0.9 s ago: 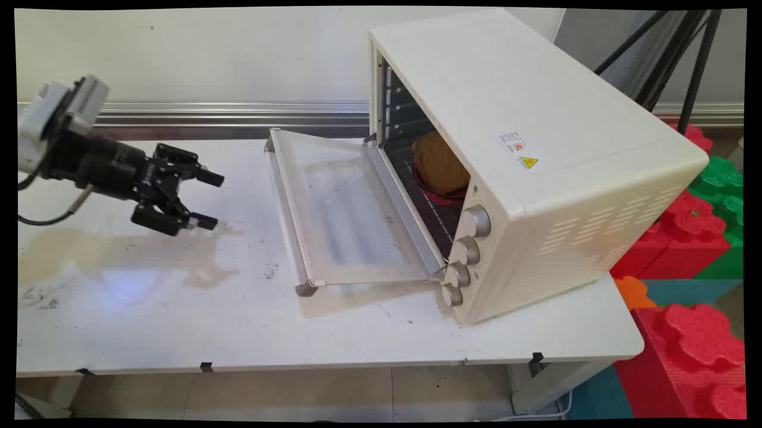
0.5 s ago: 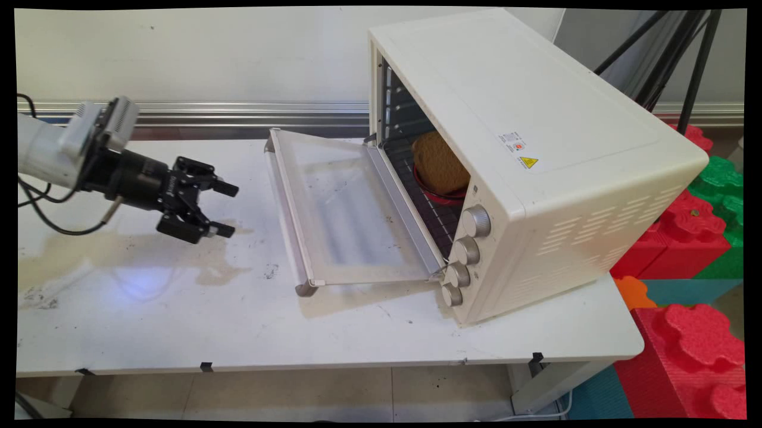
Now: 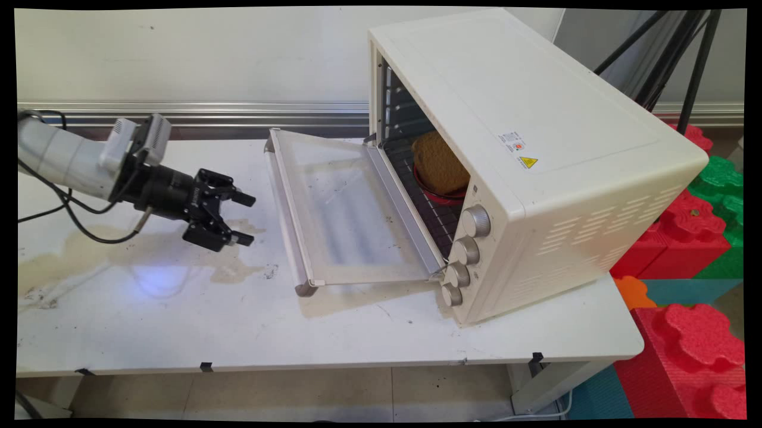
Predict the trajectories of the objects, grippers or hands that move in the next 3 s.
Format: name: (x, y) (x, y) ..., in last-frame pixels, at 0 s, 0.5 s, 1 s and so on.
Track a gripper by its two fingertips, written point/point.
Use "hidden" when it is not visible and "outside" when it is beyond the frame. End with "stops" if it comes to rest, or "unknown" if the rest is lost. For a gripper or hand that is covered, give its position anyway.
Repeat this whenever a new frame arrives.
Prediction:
glass oven door: (345, 210) (345, 210) (345, 210) (345, 209) (348, 205) (357, 192) (367, 179)
black robot gripper: (254, 202)/(252, 240) (264, 213)/(262, 246) (271, 216)/(270, 239) (278, 217)/(277, 231) (289, 213)/(287, 220) (309, 189)/(307, 196) (328, 166)/(327, 172)

